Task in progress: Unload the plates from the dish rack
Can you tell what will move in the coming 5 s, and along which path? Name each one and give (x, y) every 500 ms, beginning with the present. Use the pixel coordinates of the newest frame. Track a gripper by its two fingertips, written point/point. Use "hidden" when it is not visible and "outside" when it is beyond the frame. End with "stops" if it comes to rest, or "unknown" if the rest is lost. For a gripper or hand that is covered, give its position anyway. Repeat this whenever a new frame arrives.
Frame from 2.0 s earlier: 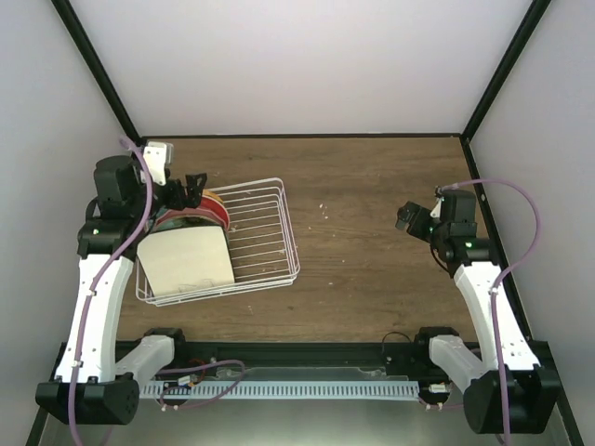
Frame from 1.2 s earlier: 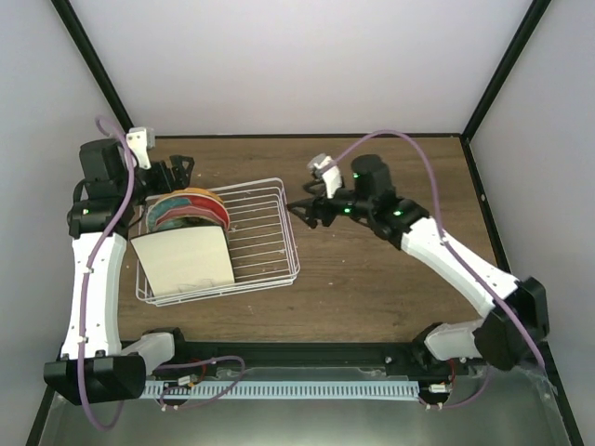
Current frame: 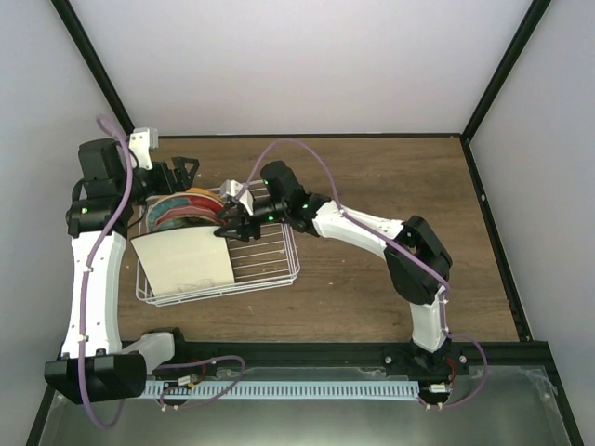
cream square plate: (185, 260) (185, 260) (185, 258) (188, 252) (204, 245) (228, 209) (288, 146) (347, 132) (360, 159) (356, 173) (349, 179)
robot's left gripper: (166, 165)/(198, 162) (167, 165)/(199, 163) (168, 165)/(199, 163) (162, 144)/(195, 144) (154, 119)/(187, 121) (154, 108)/(186, 107) (152, 106)/(185, 105) (153, 112)/(185, 111) (155, 119)/(186, 117) (156, 122)/(187, 119) (158, 125)/(188, 122)
robot's right gripper: (215, 235)/(216, 219) (210, 242)/(210, 233) (210, 235)/(210, 233) (215, 226)/(216, 225) (235, 217)/(235, 215) (264, 184)/(265, 183) (336, 128)/(337, 128) (385, 144)/(386, 144) (389, 170)/(390, 171) (383, 184)/(383, 185) (375, 184)/(377, 190)

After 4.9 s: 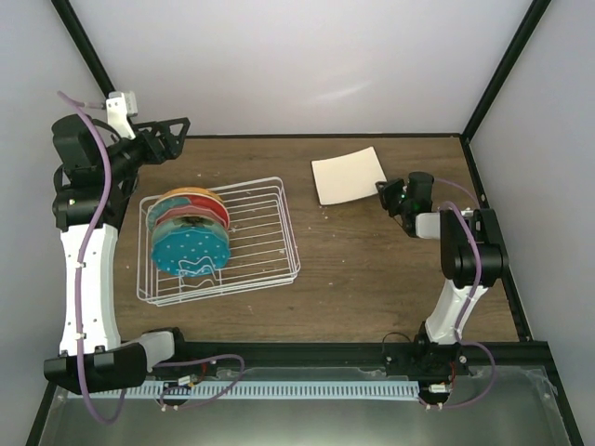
blue polka-dot plate: (191, 251) (191, 251) (191, 251) (191, 251) (191, 251) (191, 251) (191, 251) (192, 251) (196, 241) (233, 207) (300, 146)
robot's left gripper: (157, 124)/(187, 121) (158, 125)/(188, 122) (158, 128)/(188, 125) (157, 131)/(188, 127) (156, 135)/(186, 128) (153, 135)/(183, 127) (153, 136)/(182, 127) (153, 136)/(183, 127) (153, 135)/(182, 126) (146, 123)/(175, 114) (140, 111)/(168, 101)
robot's right gripper: (376, 183)/(378, 188) (371, 193)/(375, 207) (378, 197)/(386, 217) (362, 134)/(379, 143) (227, 210)/(237, 186) (197, 247)/(198, 224) (196, 245)/(198, 225) (196, 232)/(196, 227) (198, 228)/(199, 222) (223, 203)/(224, 197) (325, 126)/(330, 123)

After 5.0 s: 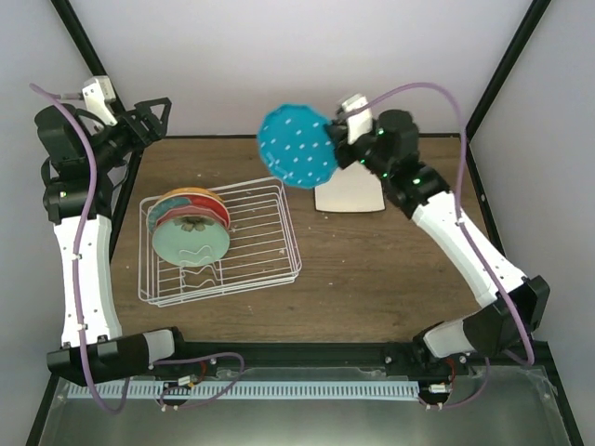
blue polka-dot plate: (298, 146) (375, 136) (411, 173) (427, 200) (426, 208) stops
robot's left gripper: (140, 111)/(168, 101) (141, 111)/(169, 101) (144, 115)/(171, 104) (145, 117)/(172, 106) (146, 119)/(173, 108) (146, 119)/(173, 109) (147, 119)/(173, 109) (147, 123)/(174, 113) stops
robot's right gripper: (323, 127)/(328, 124) (421, 145)/(424, 148) (453, 183)/(455, 186) (452, 214)/(454, 218) (452, 218)/(457, 229) (466, 203)/(475, 218) (308, 131)/(324, 127) (220, 221)/(226, 206) (204, 221)/(210, 206) (201, 223)/(206, 211) (204, 224)/(205, 222)

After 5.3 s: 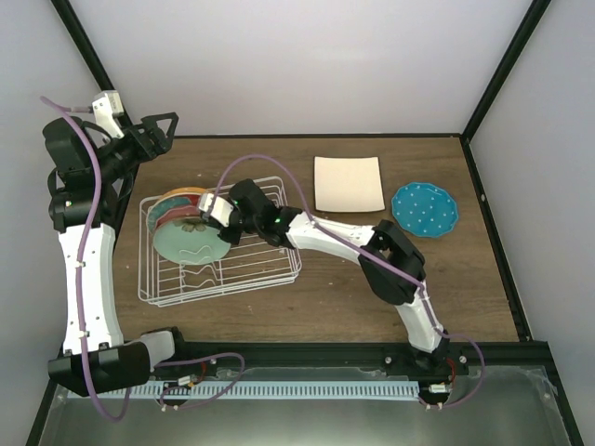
mint green flower plate: (192, 241) (226, 211) (270, 175) (325, 194) (349, 256) (347, 259) stops
robot's right gripper: (205, 223)/(206, 221) (231, 196)/(232, 194) (295, 161)/(296, 160) (378, 183)/(379, 183) (374, 245)/(376, 246) (368, 249)/(378, 252) (372, 242)/(391, 246) (302, 157)/(319, 150) (208, 218)/(215, 201) (195, 212)/(201, 195) (191, 212)/(197, 195)

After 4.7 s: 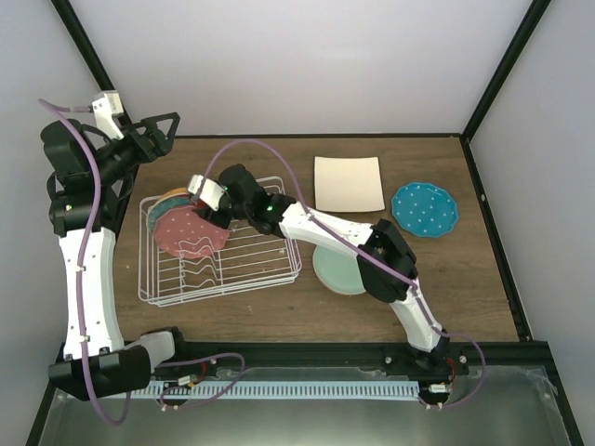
pink polka-dot plate: (191, 232) (191, 232) (191, 232) (191, 232) (193, 231) (198, 229) (204, 226) (230, 190) (299, 173) (391, 182) (425, 194)
robot's right gripper: (194, 212)/(201, 195) (189, 212)/(195, 195) (183, 228)/(188, 212) (184, 221)/(190, 204) (190, 218)/(195, 203) (189, 213)/(190, 209) (202, 207)/(204, 202) (239, 172)/(242, 167) (328, 118)/(332, 115) (435, 165)/(439, 168) (451, 196)/(455, 200)

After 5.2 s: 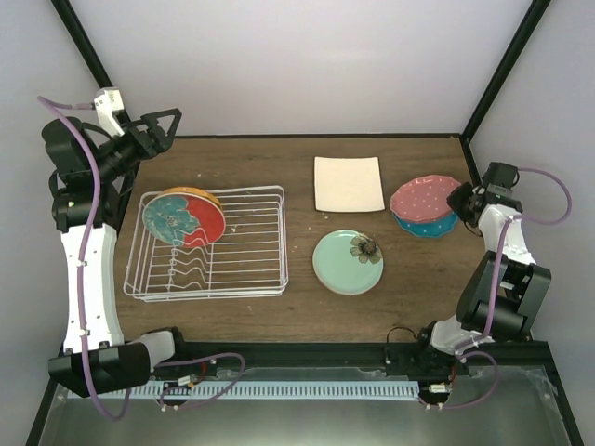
robot's left gripper: (156, 119)/(179, 112) (156, 119)/(179, 112) (156, 120)/(179, 113) (157, 122)/(180, 115) (157, 123)/(180, 115) (157, 123)/(180, 115) (138, 135)/(165, 121) (138, 150)/(165, 135) (141, 152)/(167, 137) stops
robot's right gripper: (453, 200)/(456, 203) (451, 202)/(454, 205) (449, 203)/(455, 210) (444, 211)/(456, 223) (452, 204)/(467, 216) (353, 109)/(368, 109) (212, 184)/(221, 167) (193, 194)/(199, 176) (189, 204)/(192, 196) (192, 199)/(192, 197) (202, 194)/(202, 192)

